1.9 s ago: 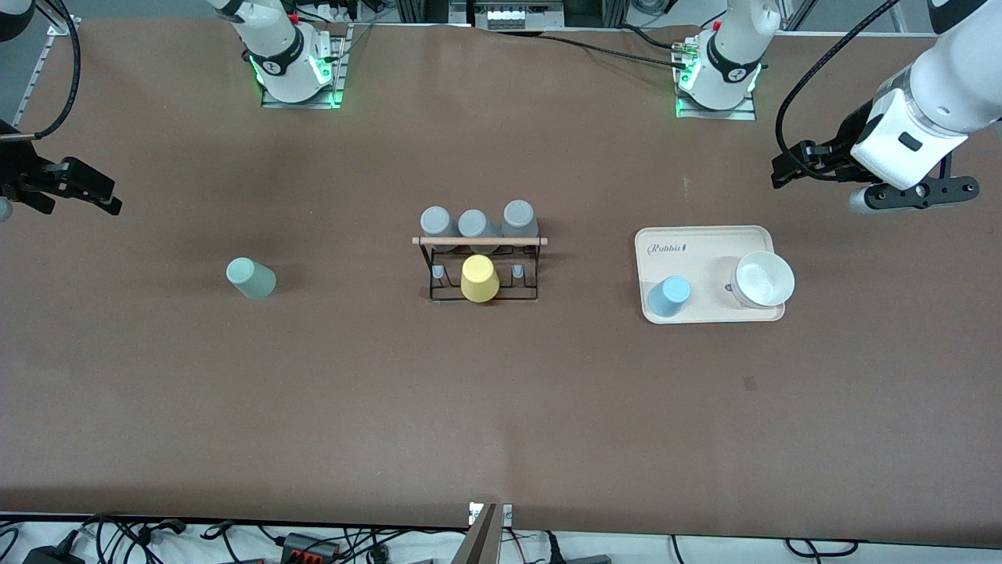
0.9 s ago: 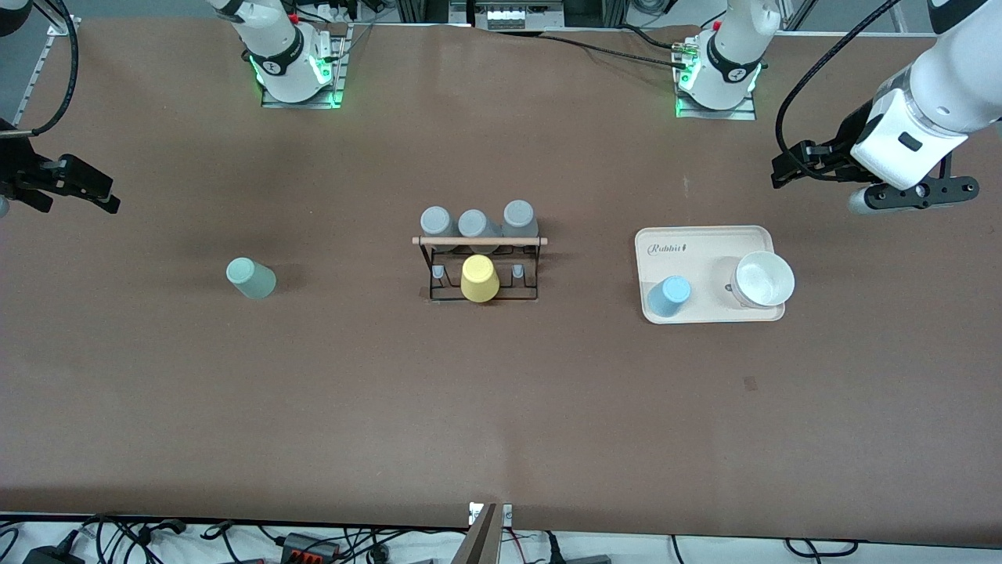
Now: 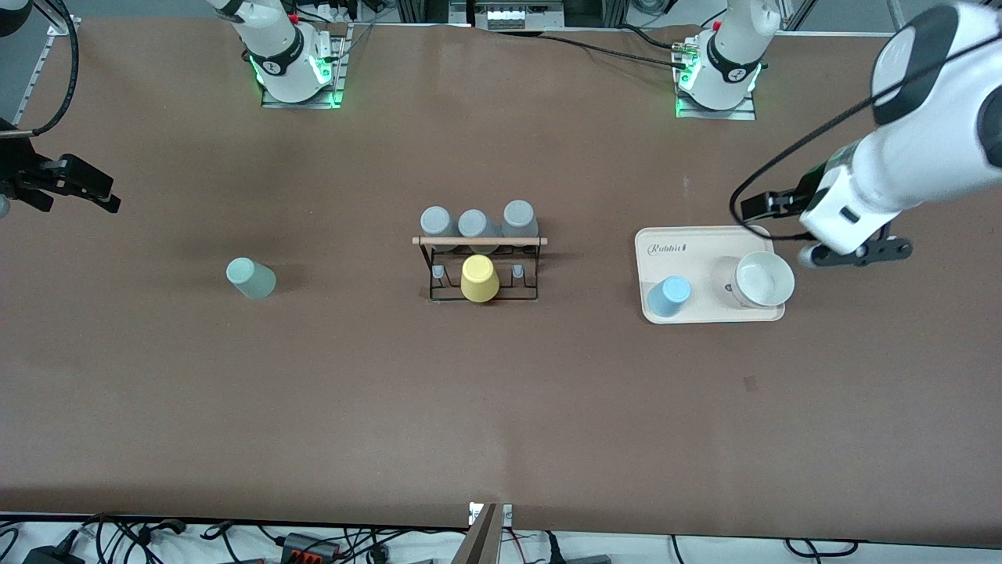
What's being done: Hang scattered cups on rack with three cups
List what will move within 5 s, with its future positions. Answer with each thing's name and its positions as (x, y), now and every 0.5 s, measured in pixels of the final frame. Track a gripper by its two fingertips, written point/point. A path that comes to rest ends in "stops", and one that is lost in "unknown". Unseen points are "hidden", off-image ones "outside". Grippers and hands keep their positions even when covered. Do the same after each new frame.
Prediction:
light blue cup: (669, 296) (669, 296) (669, 296) (669, 296) (669, 296) (669, 296) (669, 297) (667, 299) (615, 292) (557, 277) (534, 280)
robot's left gripper: (745, 218)/(799, 213) (695, 259)/(744, 257) (664, 265)/(710, 263) (660, 278)/(704, 277) (658, 285)/(701, 284) (655, 288)/(696, 287) (660, 292)/(689, 291) (661, 291)/(693, 291) (606, 273)/(638, 275) (548, 261)/(582, 258) (525, 271)/(558, 265)
robot's right gripper: (52, 206)/(114, 207) (55, 204)/(116, 206) (57, 205)/(118, 206) (58, 208)/(119, 209) (55, 211)/(117, 212) (57, 211)/(119, 212) (62, 212)/(124, 213) (75, 217)/(134, 218) (101, 231)/(157, 232) stops

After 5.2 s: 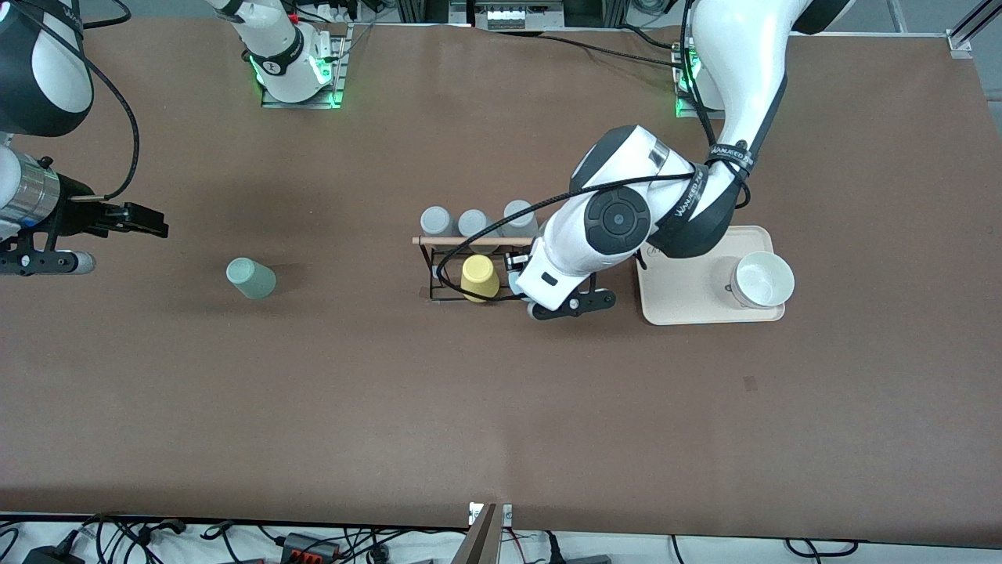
robot's left gripper: (517, 266)/(550, 260) (511, 263)/(543, 257) (508, 264)/(541, 258) (534, 282)/(581, 270) (702, 258)/(751, 231) (718, 230)/(769, 202) (741, 209)/(796, 190) (786, 204)/(844, 198) stops
robot's right gripper: (108, 231)/(163, 232) (108, 232)/(163, 232) (107, 232)/(162, 232) (107, 232)/(162, 233) (118, 243)/(171, 243) (171, 267)/(218, 267) (201, 283)/(244, 284) (217, 280)/(259, 281) (224, 277)/(264, 277) (226, 276)/(265, 277) (231, 281)/(260, 282)

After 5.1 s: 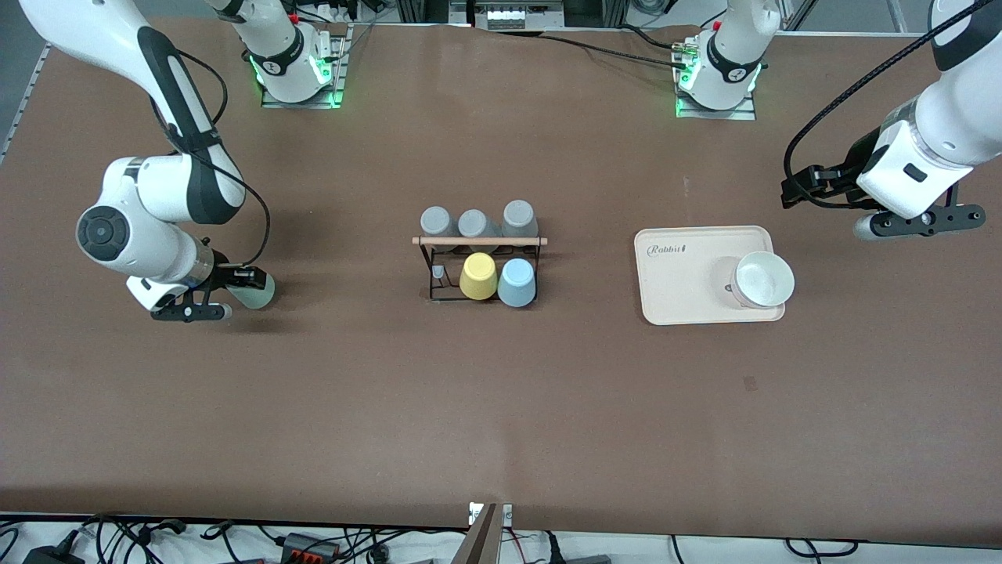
mint green cup: (250, 287) hidden hidden hidden (438, 276) stops
robot's right gripper: (229, 284)/(259, 284) (277, 281)/(313, 275) (376, 267)/(411, 261) (407, 266)/(442, 266) (413, 268)/(446, 269) (425, 276)/(458, 277) (421, 276)/(462, 278) (386, 285)/(435, 289) (237, 309)/(289, 317) (117, 291)/(172, 299) (31, 274)/(96, 279)

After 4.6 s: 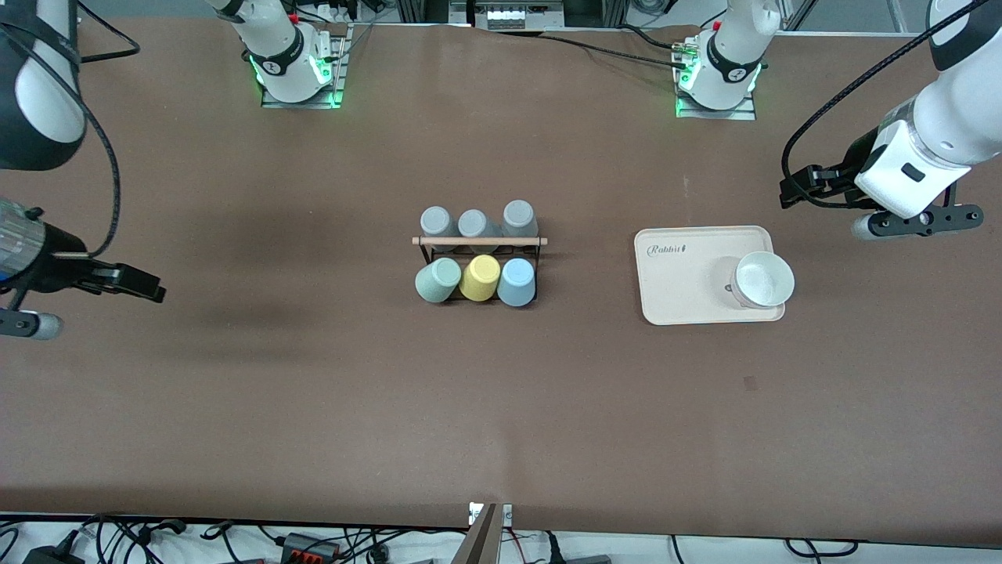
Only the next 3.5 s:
robot's right gripper: (102, 288)/(158, 296) (21, 271)/(86, 275) (31, 265)/(95, 267) (50, 224)/(112, 226) (54, 215)/(115, 216) stops

